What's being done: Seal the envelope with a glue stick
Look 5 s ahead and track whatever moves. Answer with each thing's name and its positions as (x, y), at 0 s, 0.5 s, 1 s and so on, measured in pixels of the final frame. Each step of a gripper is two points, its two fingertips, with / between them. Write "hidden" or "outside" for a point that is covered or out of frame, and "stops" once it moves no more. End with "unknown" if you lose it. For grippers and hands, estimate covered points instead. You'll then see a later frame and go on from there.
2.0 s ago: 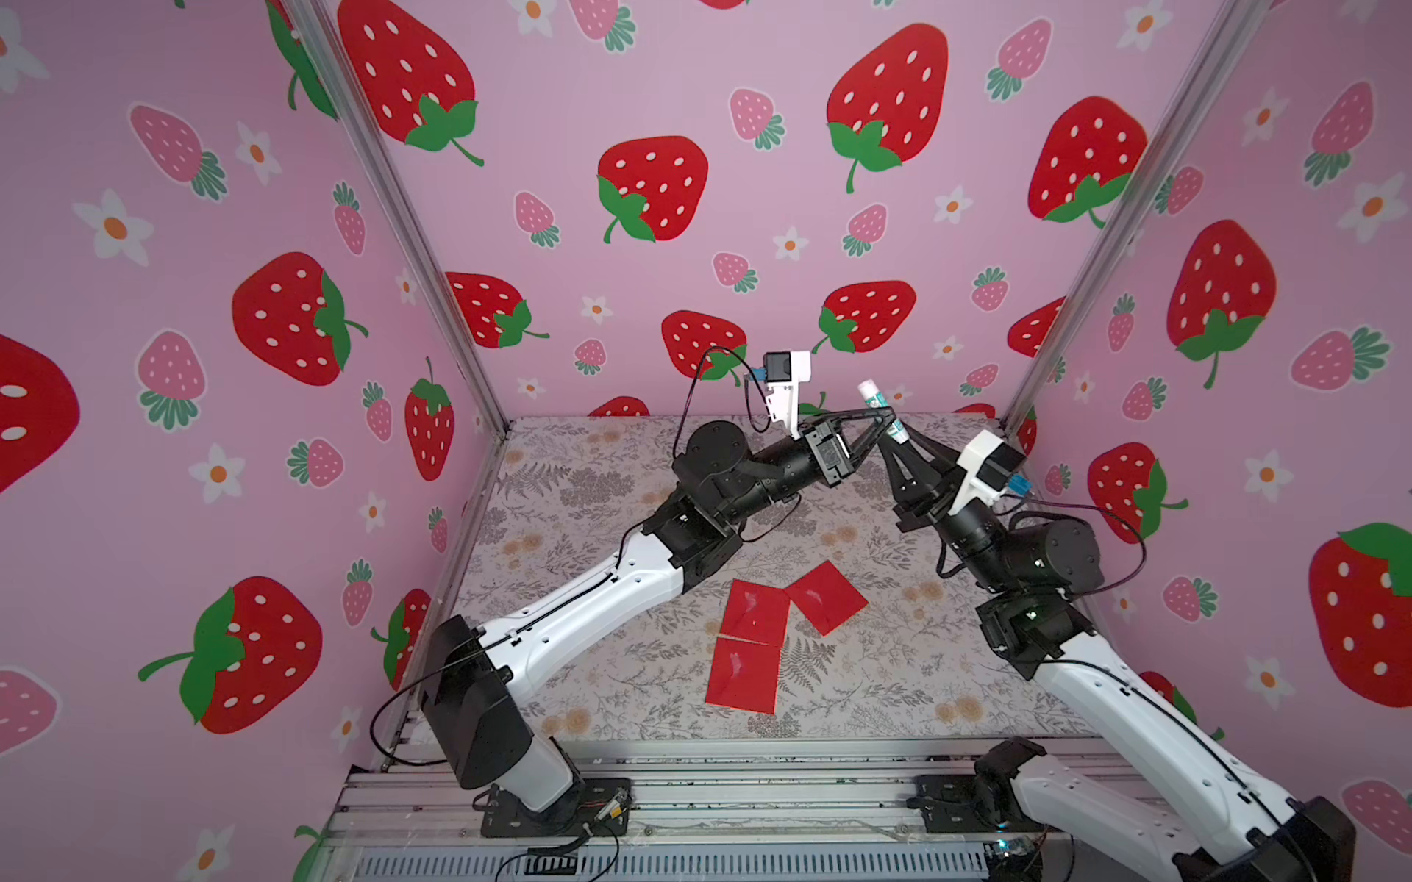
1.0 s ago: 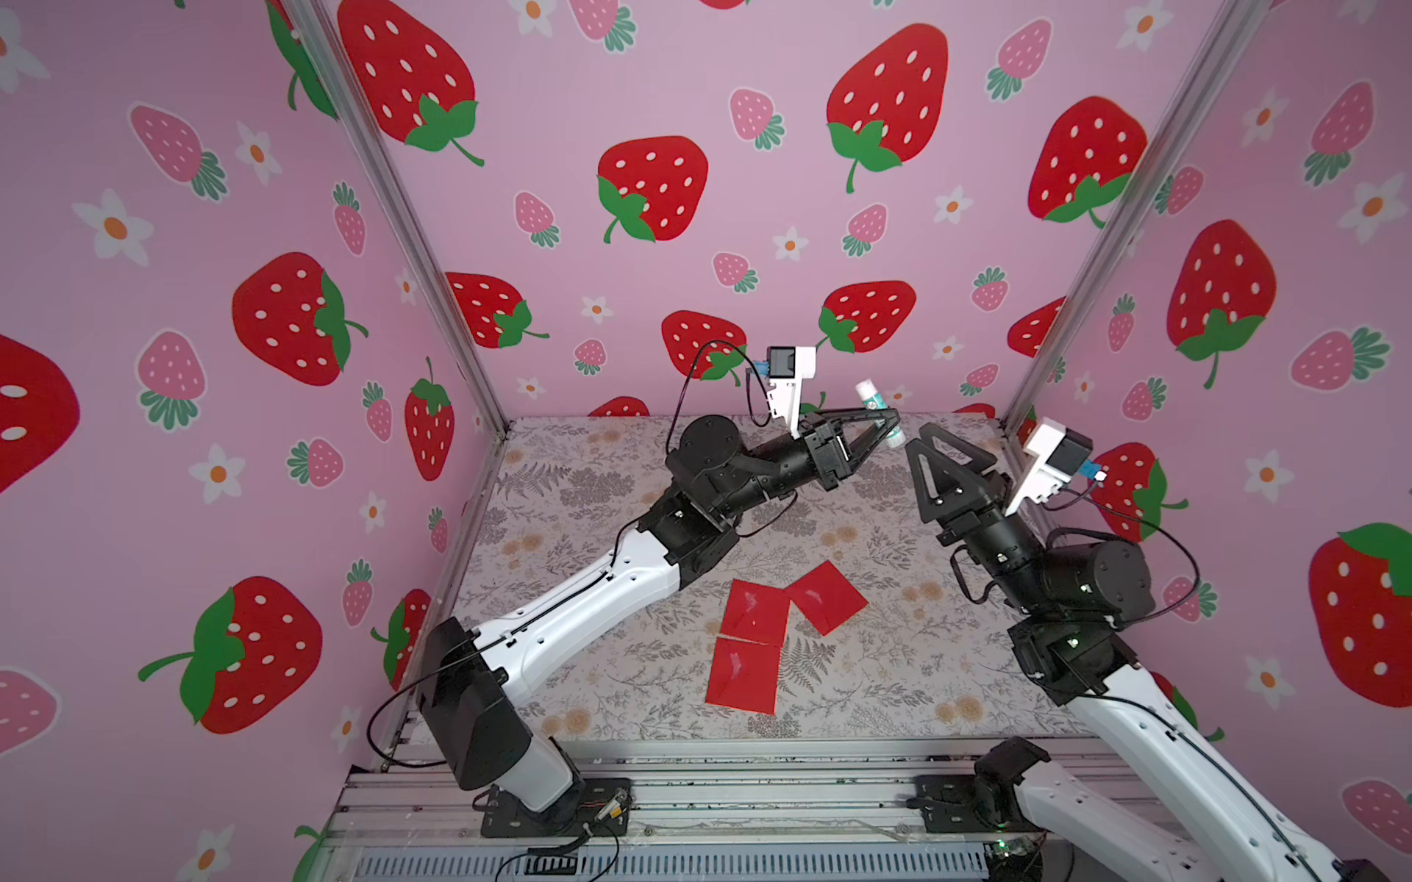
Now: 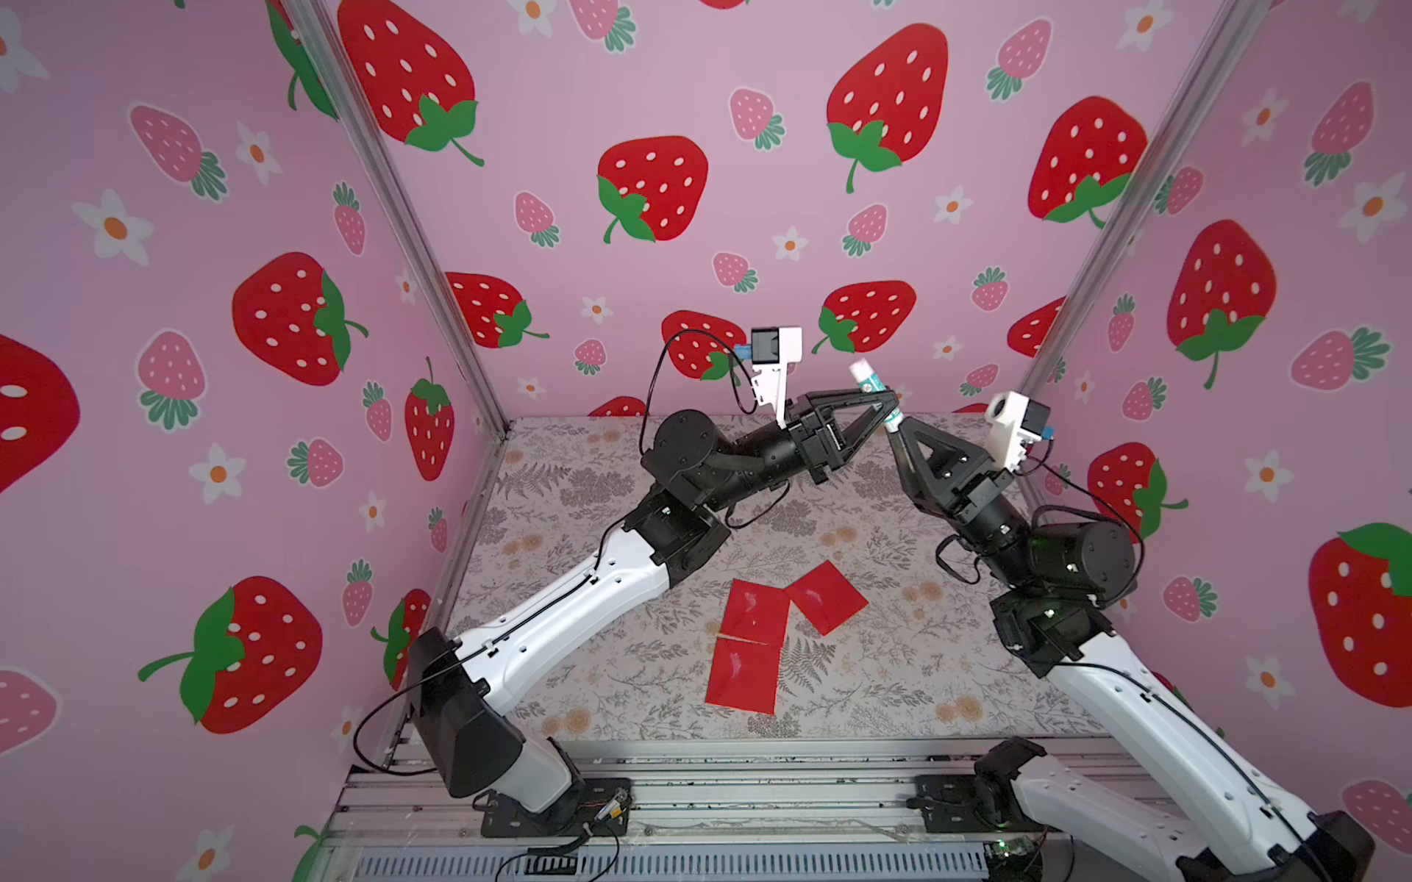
robot's right gripper: (902, 426)/(890, 426) (896, 423)/(890, 422) (887, 421)/(895, 413) (882, 449)/(917, 420) (928, 432)/(919, 426) (902, 423)/(891, 425) (900, 424)/(895, 424) (882, 419)/(888, 412) (882, 454)/(906, 430) (907, 437)/(899, 433) (895, 427)/(880, 425)

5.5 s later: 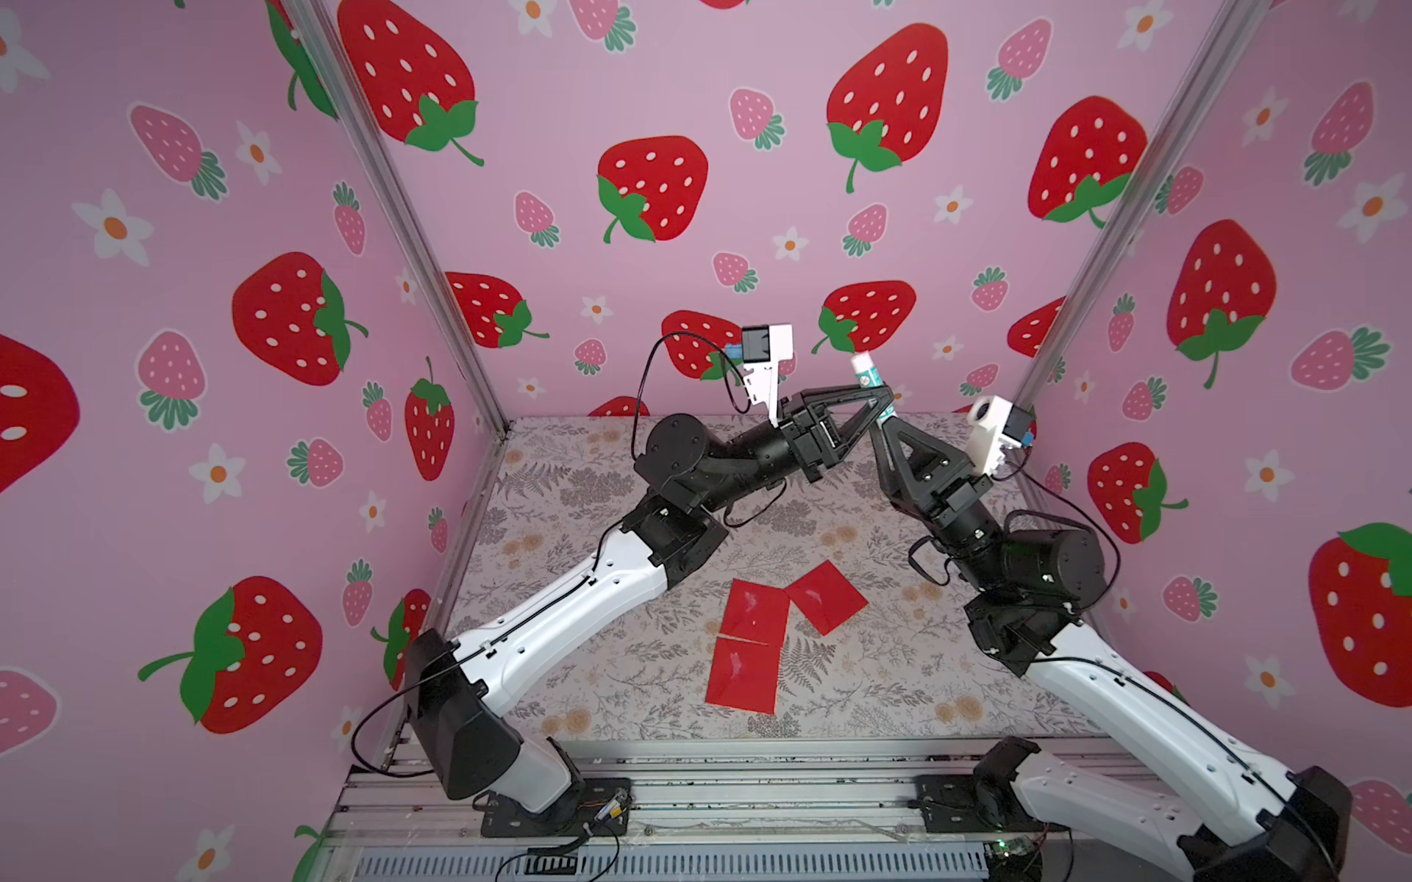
robot's right gripper: (889, 424)/(875, 422) (886, 421)/(880, 420) (867, 417)/(875, 408) (893, 457)/(914, 435) (911, 437)/(902, 431) (890, 429)/(882, 430) (881, 425)/(876, 425) (884, 424)/(888, 419) (870, 440)/(881, 429) (931, 453)/(946, 431) (884, 428)/(876, 426)

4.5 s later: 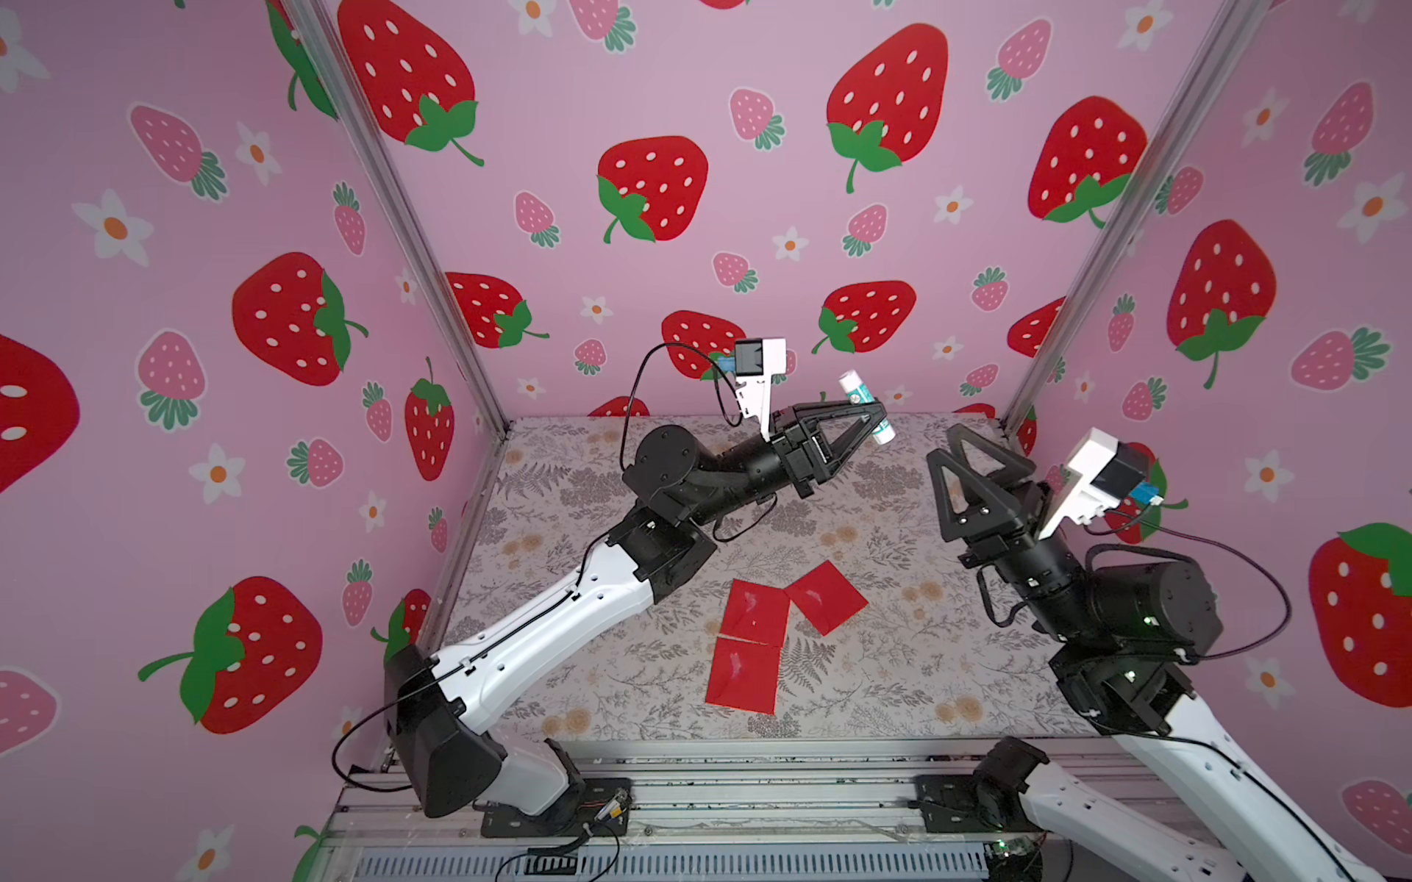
teal and white glue stick: (867, 406) (865, 404) (863, 404) (862, 404) (860, 404) (858, 402) (856, 398) (875, 401) (884, 422) (881, 451) (886, 464)
robot's left gripper: (878, 404)/(881, 407) (878, 404)/(881, 407) (876, 401)/(880, 404) (873, 397)/(880, 403) (870, 398)/(875, 402) (870, 398)/(874, 400) (869, 396)/(873, 398) (858, 407)/(868, 413) (772, 472)/(795, 477) (673, 530)/(694, 528) (665, 534)/(684, 533)
robot's right gripper: (931, 453)/(946, 431) (884, 428)/(876, 426) (879, 425)/(875, 423) (879, 427)/(875, 426) (877, 430)/(874, 429) (875, 432)/(869, 430) (870, 418)/(866, 416) (879, 421)/(878, 419) (894, 435)/(901, 434) (884, 467)/(891, 468) (890, 475)/(897, 476)

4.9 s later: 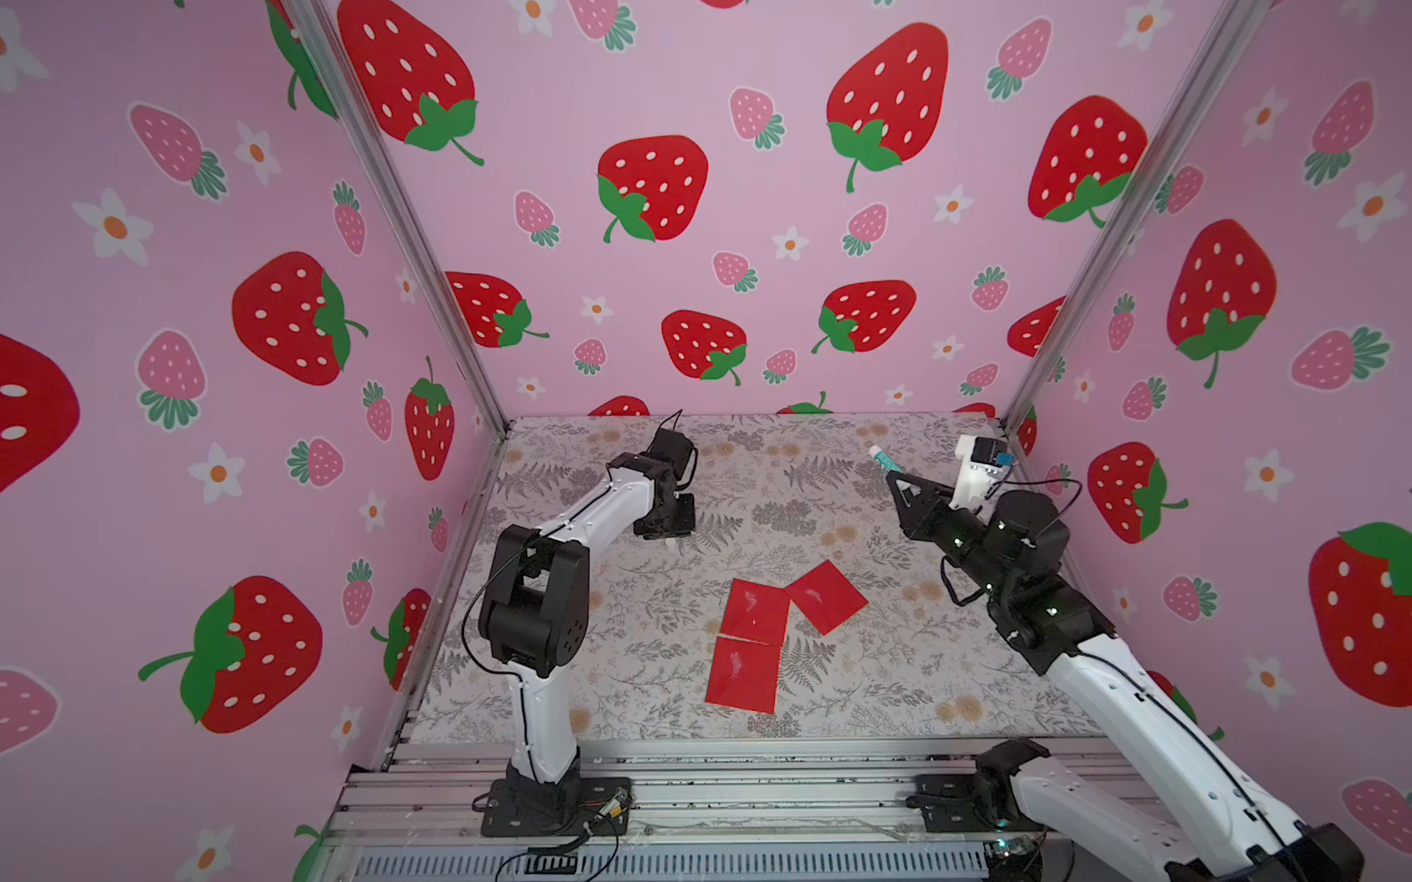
teal and white glue stick: (887, 463) (883, 470) (880, 472) (878, 474) (878, 474) (874, 477) (870, 487) (869, 502) (866, 527) stops
robot's left gripper: (664, 532)/(683, 531) (663, 544)/(680, 543) (665, 544)/(680, 543) (668, 539)/(679, 538) (668, 544)/(678, 543) (679, 520)/(688, 519) (750, 472)/(757, 473) (814, 509)/(815, 517) stops
robot's right gripper: (891, 473)/(897, 474) (888, 479)/(894, 481) (885, 481)/(891, 483) (884, 482)/(890, 484) (885, 482)/(890, 484) (881, 486)/(887, 488) (874, 501)/(880, 495) (879, 519)/(883, 508) (868, 543)/(870, 530) stops

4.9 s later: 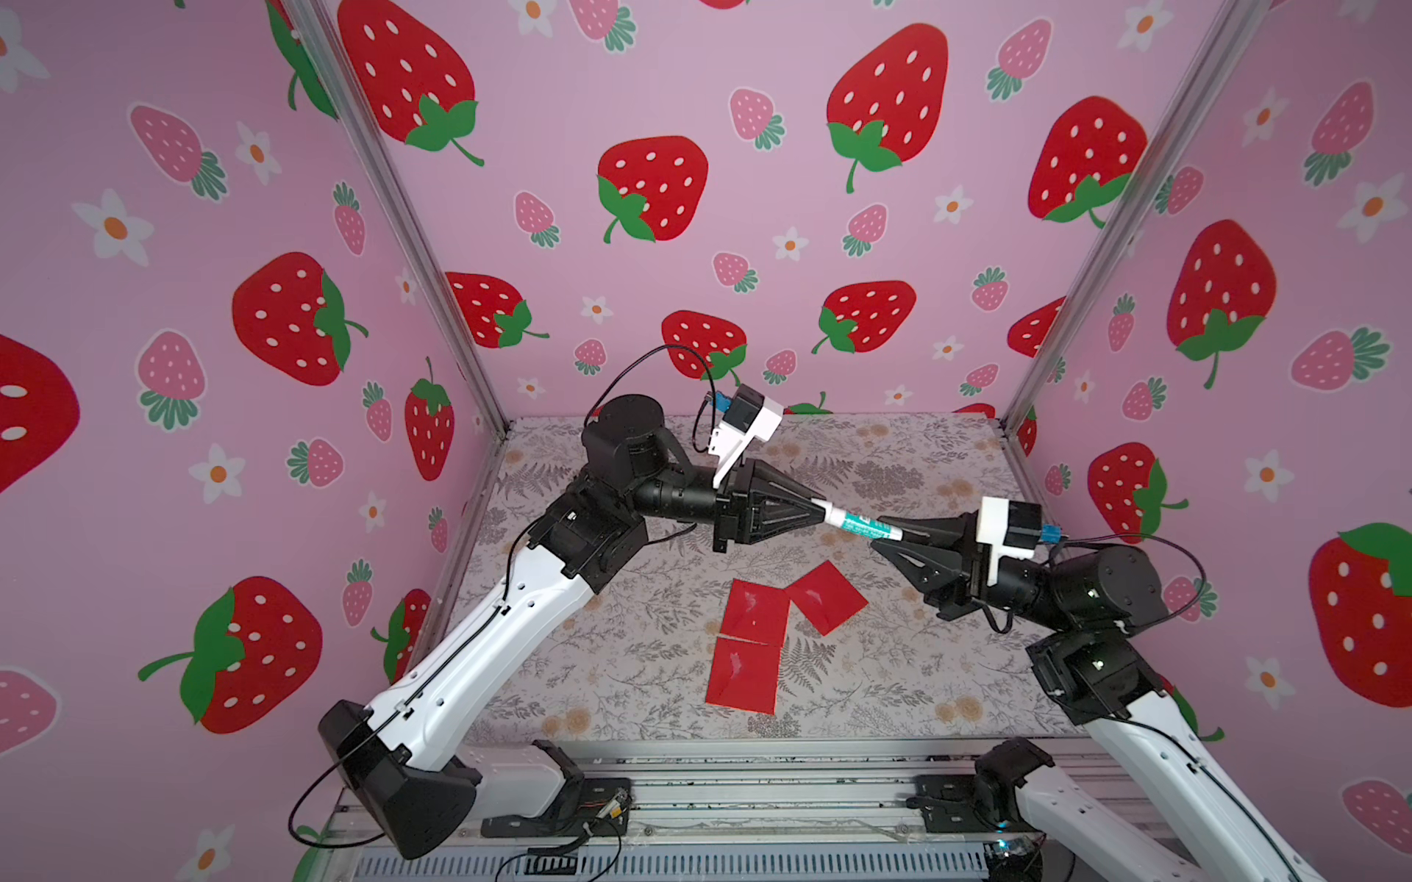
teal and white glue stick: (865, 525) (867, 527) (867, 519) (868, 516) (869, 520) (871, 524) (871, 526) (873, 527) (882, 528) (889, 503) (900, 494)
small white glue cap: (821, 509) (823, 512) (822, 505) (822, 502) (825, 505) (828, 508) (830, 508) (833, 509) (840, 519) (845, 492) (854, 505)
robot's left gripper: (824, 506)/(824, 515) (826, 508)/(826, 517) (823, 501)/(825, 510) (822, 495)/(824, 504) (825, 496)/(827, 504) (827, 499)/(829, 507) (837, 507)/(837, 518) (836, 507)/(836, 517) (841, 518)/(842, 528) (847, 488)/(848, 498) (854, 494)/(854, 505)
robot's right gripper: (873, 541)/(875, 528) (876, 541)/(879, 527) (879, 531)/(884, 519) (870, 529)/(874, 518) (870, 530)/(874, 518) (869, 538)/(873, 526) (875, 548)/(876, 534) (878, 546)/(880, 531) (887, 544)/(890, 530) (897, 516)/(901, 502) (911, 510)/(913, 495)

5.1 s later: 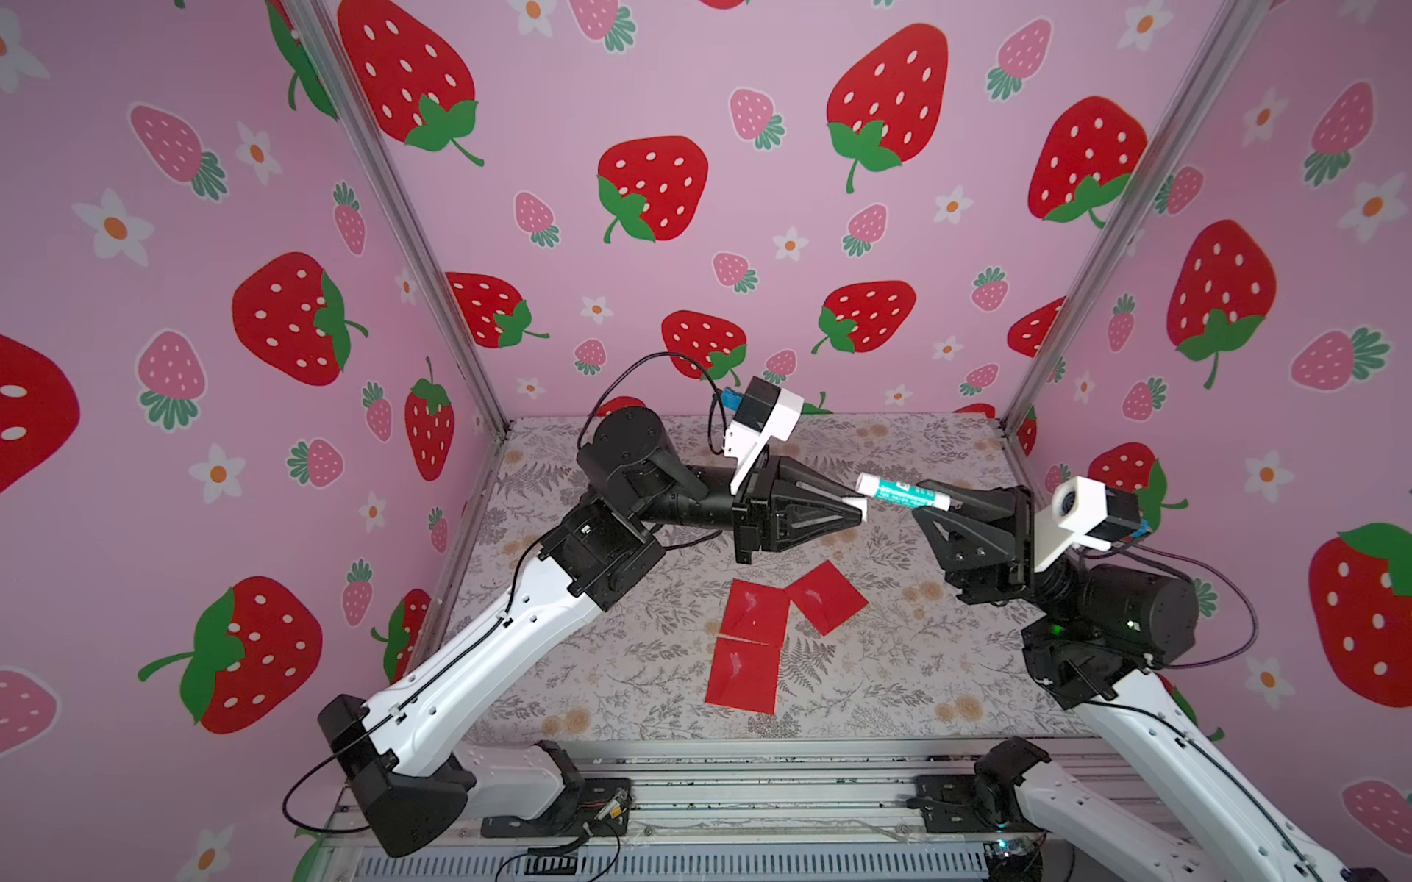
teal and white glue stick: (902, 492) (928, 515) (932, 519) (924, 509) (920, 509) (919, 513) (913, 525) (905, 542) (904, 555) (903, 567) (902, 580)
small white glue cap: (856, 507) (858, 504) (859, 501) (860, 499) (862, 500) (861, 502) (857, 513) (852, 529) (850, 546) (849, 563) (847, 580)
robot's left gripper: (861, 504)/(860, 516) (867, 511)/(866, 523) (862, 490)/(861, 502) (866, 494)/(865, 506) (868, 496)/(868, 508) (869, 498)/(868, 510) (863, 518)/(863, 531) (860, 528)/(859, 541) (855, 570)/(850, 584) (842, 593)/(836, 607) (852, 580)/(849, 592)
robot's right gripper: (912, 509)/(914, 494) (933, 531)/(936, 514) (934, 533)/(936, 516) (927, 526)/(929, 509) (927, 527)/(929, 510) (920, 533)/(921, 518) (918, 545)/(918, 529) (906, 560)/(906, 546) (945, 595)/(945, 577) (944, 623)/(941, 604) (911, 595)/(910, 579)

